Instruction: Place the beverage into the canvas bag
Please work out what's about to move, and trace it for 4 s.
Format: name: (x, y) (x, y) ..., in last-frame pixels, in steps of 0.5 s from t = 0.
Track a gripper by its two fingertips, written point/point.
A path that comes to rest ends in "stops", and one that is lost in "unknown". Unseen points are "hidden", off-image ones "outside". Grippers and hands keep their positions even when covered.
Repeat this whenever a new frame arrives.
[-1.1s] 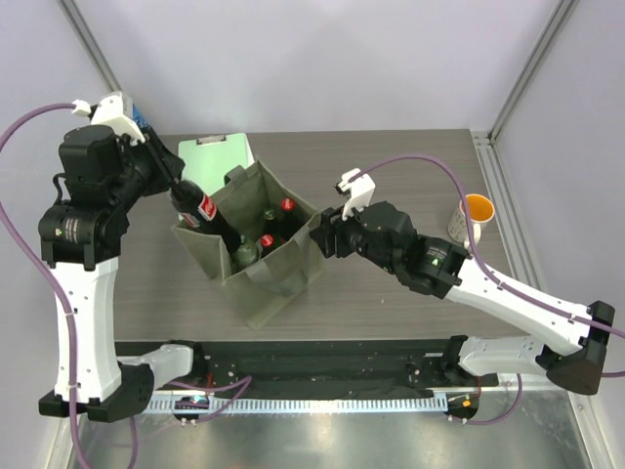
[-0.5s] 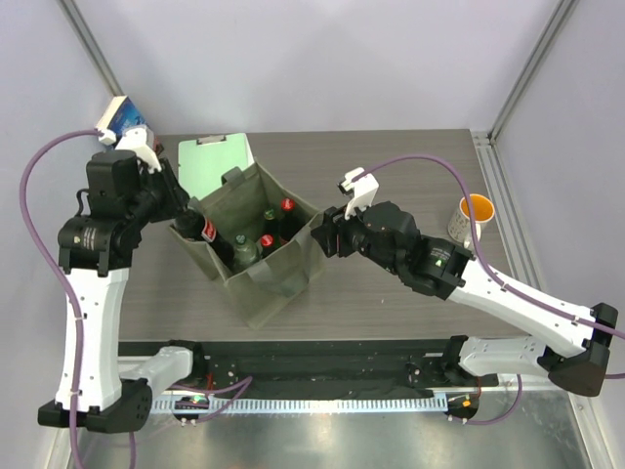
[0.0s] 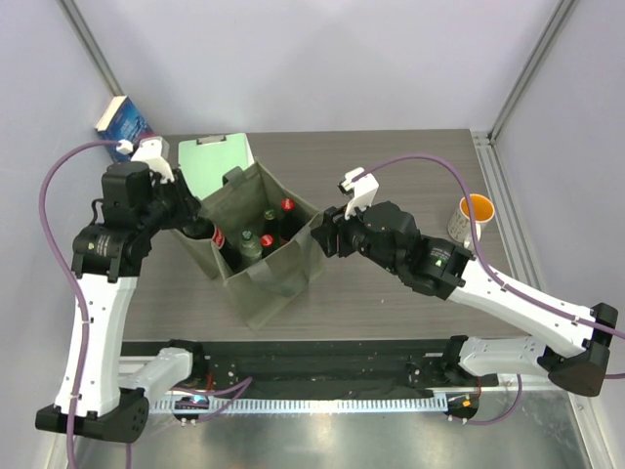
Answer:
cola bottle with red label: (215, 240) (221, 242) (226, 248) (231, 254) stops
robot's left gripper: (187, 204)/(198, 203) (197, 207)/(208, 206) (208, 218)/(219, 218) (216, 227)/(226, 227) (216, 224)/(235, 223) (207, 216)/(240, 213) (189, 188)/(229, 184) (182, 211)/(219, 208) (177, 232)/(211, 228)
robot's right gripper: (313, 231)/(330, 222) (314, 231)/(330, 222) (315, 232)/(332, 223) (316, 233)/(333, 224) (317, 233)/(333, 225) (317, 234)/(334, 225) (323, 219)/(359, 207) (404, 203)/(441, 204) (415, 208)/(454, 213)

